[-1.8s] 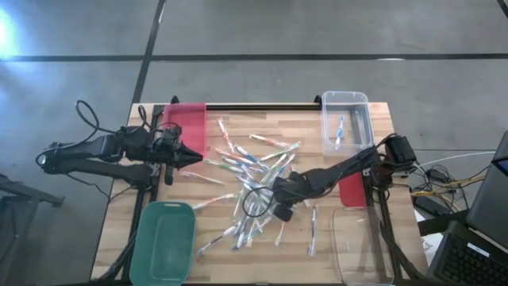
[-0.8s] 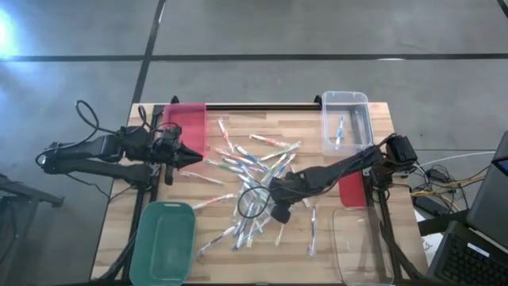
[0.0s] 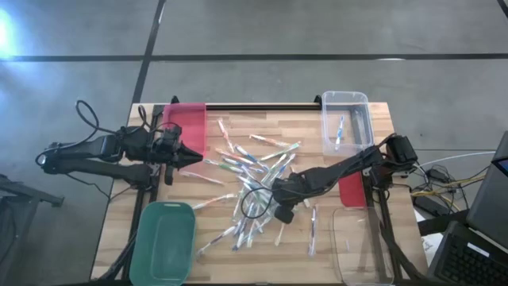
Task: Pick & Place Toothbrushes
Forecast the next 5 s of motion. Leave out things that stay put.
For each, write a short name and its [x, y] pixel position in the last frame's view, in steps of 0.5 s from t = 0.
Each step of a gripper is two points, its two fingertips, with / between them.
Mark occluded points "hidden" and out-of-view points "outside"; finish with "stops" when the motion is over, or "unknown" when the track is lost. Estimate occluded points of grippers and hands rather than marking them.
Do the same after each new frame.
green wrapped toothbrush: [286, 193] [286, 194] [286, 195] [287, 196] [290, 196] [292, 196] [294, 195] [315, 193] [339, 203] [353, 228] [355, 234]
robot's right gripper: [280, 204]/[280, 204] [279, 207]/[280, 205] [279, 208]/[280, 207] [283, 210]/[285, 205] [286, 212]/[289, 207] [287, 211]/[288, 208] [283, 213]/[283, 212] [318, 202]/[319, 202] [348, 221]/[348, 221] [367, 245]/[368, 244] [368, 250]/[369, 250]

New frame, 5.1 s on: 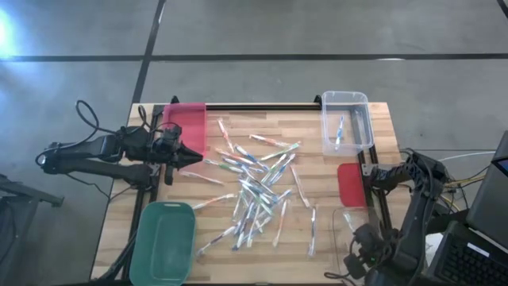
green wrapped toothbrush: [356, 235] [349, 241] [348, 243] [347, 246] stops
robot's right gripper: [368, 252]/[369, 252] [361, 258]/[362, 257] [359, 259]/[363, 258] [355, 257]/[363, 254] [342, 235]/[349, 230] [321, 202]/[325, 197] [312, 158]/[313, 157] [305, 148]/[305, 148] [323, 155]/[323, 155] stops

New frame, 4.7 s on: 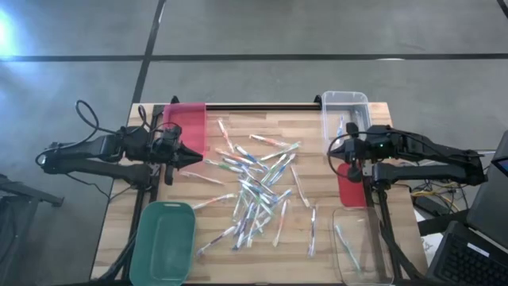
robot's left gripper: [204, 158]/[204, 160] [204, 158]/[204, 160] [204, 142]/[204, 144] [206, 141]/[206, 143] [212, 143]/[213, 145] [226, 144]/[227, 152] [229, 132]/[231, 141] [216, 107]/[222, 113] [216, 111]/[218, 117] [223, 121]/[219, 127] [226, 127]/[221, 132]

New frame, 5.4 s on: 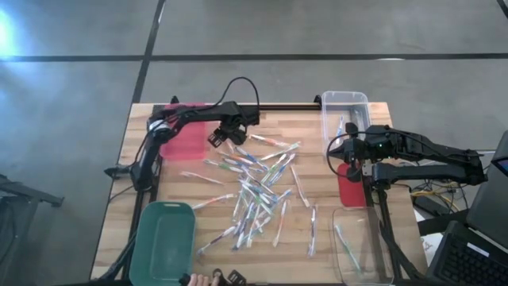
red wrapped toothbrush: [226, 136] [228, 137] [230, 131] [216, 110] [194, 94] [191, 99] [186, 116] [186, 127] [186, 130] stops
robot's left gripper: [225, 130]/[220, 134] [227, 131]/[224, 134] [228, 125]/[228, 125] [218, 103]/[218, 103] [189, 92]/[189, 92] [188, 102]/[188, 102] [185, 118]/[185, 118] [182, 132]/[182, 132] [183, 131]/[183, 131] [185, 128]/[186, 128] [180, 128]/[185, 129]

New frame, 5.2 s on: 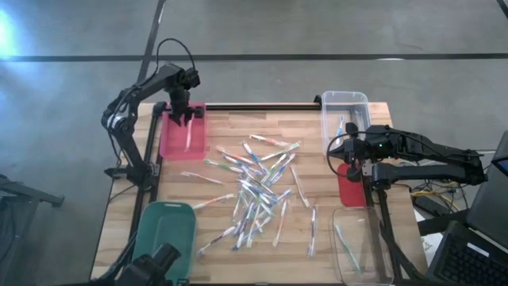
robot's left gripper: [180, 126]/[185, 126] [196, 115]/[201, 116] [223, 132]/[226, 135] [228, 145]/[230, 150] [226, 159]/[224, 164] [233, 158]/[233, 163] [235, 158]/[237, 162] [242, 168]/[240, 173] [259, 188]/[256, 193] [264, 196]/[261, 201] [261, 202]/[258, 207]

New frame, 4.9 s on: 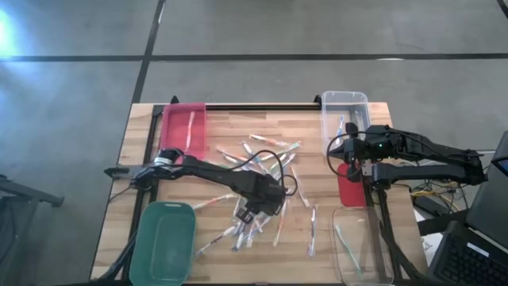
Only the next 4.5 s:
teal wrapped toothbrush: [256, 197] [256, 198] [256, 197] [257, 196] [257, 195] [251, 195] [241, 198] [225, 210] [204, 225] [179, 233]
robot's left gripper: [262, 202]/[258, 207] [260, 199]/[257, 203] [259, 200]/[259, 201] [262, 201]/[262, 201] [261, 201]/[261, 201] [249, 201]/[249, 201] [235, 203]/[235, 203] [222, 214]/[222, 214] [202, 237]/[202, 237] [175, 241]/[175, 241]

